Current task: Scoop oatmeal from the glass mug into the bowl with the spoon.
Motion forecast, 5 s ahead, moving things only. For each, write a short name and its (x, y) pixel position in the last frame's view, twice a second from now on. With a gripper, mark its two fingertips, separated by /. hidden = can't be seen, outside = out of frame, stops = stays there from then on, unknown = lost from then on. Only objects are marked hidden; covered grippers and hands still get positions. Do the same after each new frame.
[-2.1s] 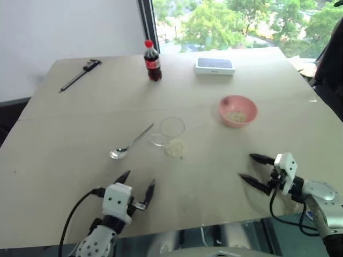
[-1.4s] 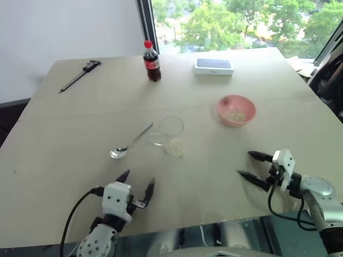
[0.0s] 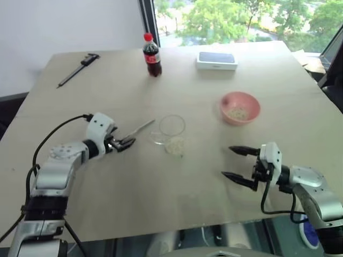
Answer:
metal spoon: (130, 135) (129, 138) (123, 126) (126, 85) (143, 59) (157, 69) (168, 77) (169, 77) (180, 79) (207, 81) (210, 82)
glass mug: (171, 136) (166, 135) (165, 135) (166, 134) (164, 134) stops
left gripper: (119, 127)/(136, 139) (129, 137)/(131, 139) (122, 127)/(124, 129) (122, 89)/(125, 91) (140, 62)/(143, 64) (156, 69)/(158, 72) (168, 75)/(171, 78) (164, 72)/(170, 79) (146, 73)/(158, 85) (118, 109)/(131, 118) (137, 124)/(147, 134)
right gripper: (228, 147)/(221, 172) (228, 146)/(220, 171) (229, 128)/(221, 152) (217, 84)/(209, 98) (189, 48)/(183, 50) (181, 45)/(175, 46) (175, 43)/(170, 43) (179, 44)/(177, 45) (193, 46)/(191, 48) (227, 54)/(225, 57) (231, 56)/(229, 59)

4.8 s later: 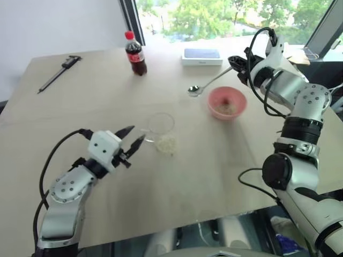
metal spoon: (210, 82) (211, 81) (212, 79) (197, 72) (188, 78) (187, 91) (190, 95) (198, 94) (207, 89) (216, 82) (244, 84)
glass mug: (161, 133) (161, 133) (159, 137) (160, 120) (170, 107) (176, 105) (178, 107) (182, 111) (184, 112) (184, 109) (179, 110)
left gripper: (135, 126)/(146, 134) (141, 122)/(150, 133) (149, 119)/(153, 124) (151, 102)/(153, 105) (159, 89)/(160, 93) (166, 86)/(168, 91) (170, 88)/(171, 93) (174, 92)/(175, 96) (177, 92)/(178, 95) (176, 89)/(177, 93) (169, 92)/(170, 95)
right gripper: (230, 57)/(228, 59) (233, 55)/(230, 57) (234, 51)/(232, 53) (215, 34)/(213, 36) (197, 41)/(195, 43) (188, 61)/(186, 64) (192, 66)/(190, 69) (210, 64)/(207, 66) (228, 61)/(226, 64) (241, 56)/(239, 59) (267, 62)/(266, 64)

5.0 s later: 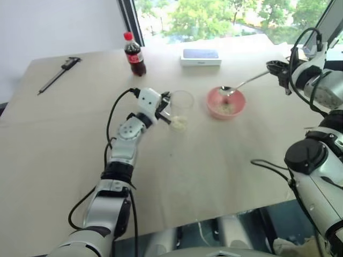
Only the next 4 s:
metal spoon: (244, 84) (239, 80) (221, 49) (192, 82) (176, 105) (173, 112) (174, 113) (176, 113) (177, 113)
glass mug: (179, 110) (173, 114) (170, 116) (170, 116) (169, 117) (168, 118) (168, 118) (170, 118) (171, 118)
left gripper: (169, 92)/(170, 95) (160, 98)/(162, 102) (158, 101)/(159, 104) (157, 101)/(159, 104) (156, 102)/(158, 105) (154, 103)/(157, 111) (146, 111)/(153, 118) (128, 141)/(144, 148) (124, 163)/(147, 173)
right gripper: (267, 62)/(266, 64) (244, 52)/(242, 55) (241, 12)/(238, 14) (205, 46)/(202, 48) (195, 54)/(191, 56) (201, 49)/(196, 51) (217, 49)/(210, 51) (240, 101)/(230, 108) (249, 140)/(236, 156)

